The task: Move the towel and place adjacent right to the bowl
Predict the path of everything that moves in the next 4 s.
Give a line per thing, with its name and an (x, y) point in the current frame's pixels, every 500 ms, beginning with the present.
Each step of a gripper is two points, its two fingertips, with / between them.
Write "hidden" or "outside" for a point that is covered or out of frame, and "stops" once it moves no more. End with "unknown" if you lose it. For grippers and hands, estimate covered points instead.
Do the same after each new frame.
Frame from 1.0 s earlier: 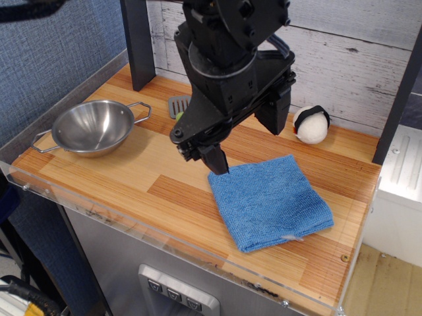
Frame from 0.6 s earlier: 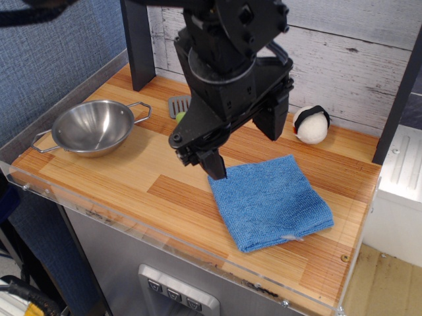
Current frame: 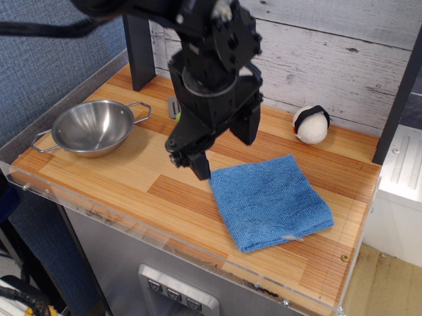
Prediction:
blue folded towel: (269, 202) (272, 200) (278, 197) (277, 190) (258, 172) (220, 145) (204, 136) (195, 142) (187, 148)
gray spatula with green handle: (183, 118) (183, 118) (183, 118) (183, 118) (183, 118) (181, 106) (179, 103) stops
black robot gripper: (204, 178)/(249, 144) (232, 193)/(271, 163) (258, 202)/(293, 176) (256, 196)/(290, 168) (239, 176)/(269, 149) (202, 152)/(230, 126) (187, 143)/(214, 118) (176, 131)/(204, 104) (166, 120)/(195, 90)

